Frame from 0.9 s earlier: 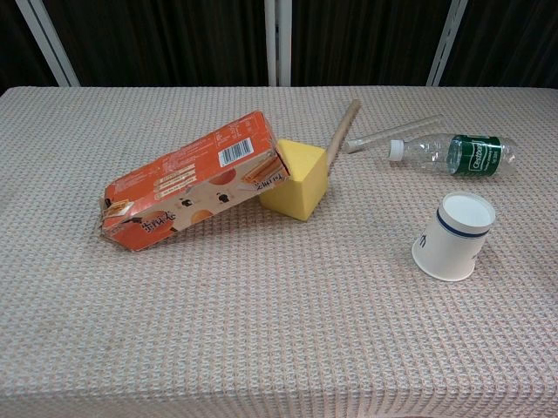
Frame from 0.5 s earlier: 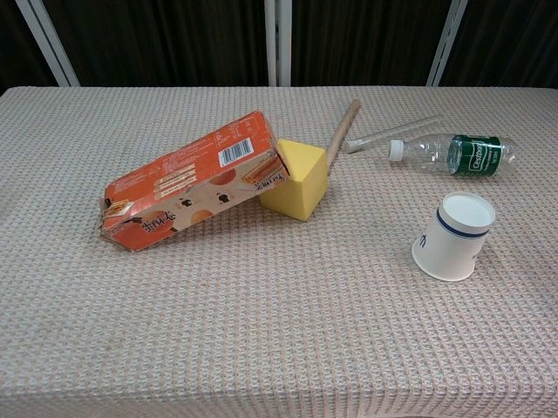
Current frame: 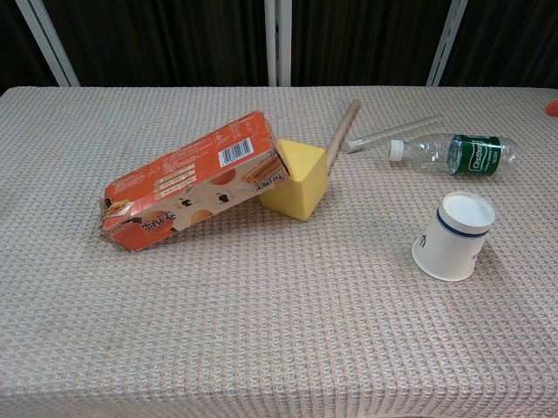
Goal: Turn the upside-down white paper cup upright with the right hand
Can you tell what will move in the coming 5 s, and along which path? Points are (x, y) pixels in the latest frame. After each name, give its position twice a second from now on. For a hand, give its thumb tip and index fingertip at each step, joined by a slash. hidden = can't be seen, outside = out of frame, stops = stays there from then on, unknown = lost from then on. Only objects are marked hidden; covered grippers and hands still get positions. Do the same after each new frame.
white paper cup: (452, 238) (452, 238) (452, 238) (456, 240) (454, 221) (461, 192) (464, 198) (445, 201) (437, 194) stops
right robot hand: (556, 209)/(546, 110) (518, 259)/(419, 168) (475, 267)/(383, 182) (471, 265)/(401, 185) (466, 248)/(404, 160) (460, 208)/(436, 138) (467, 210)/(447, 143) (498, 212)/(467, 110) (506, 205)/(448, 101) (430, 227)/(380, 136) (424, 227)/(379, 139)

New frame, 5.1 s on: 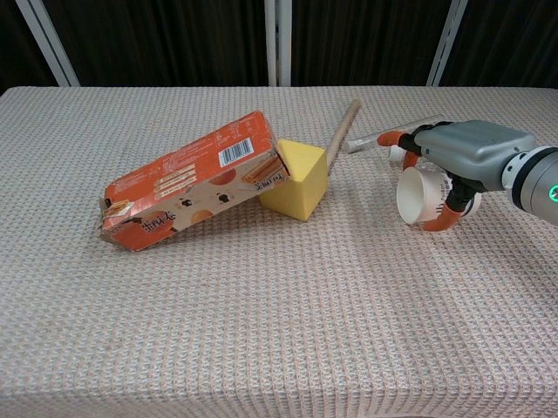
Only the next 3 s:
white paper cup: (438, 196) (438, 192) (421, 167) (461, 210) (470, 232) (481, 234) (482, 234)
right robot hand: (423, 227)/(378, 140) (418, 215)/(378, 128) (410, 176)/(406, 77) (461, 219)/(452, 118) (470, 246)/(457, 138) (493, 255)/(474, 138) outside

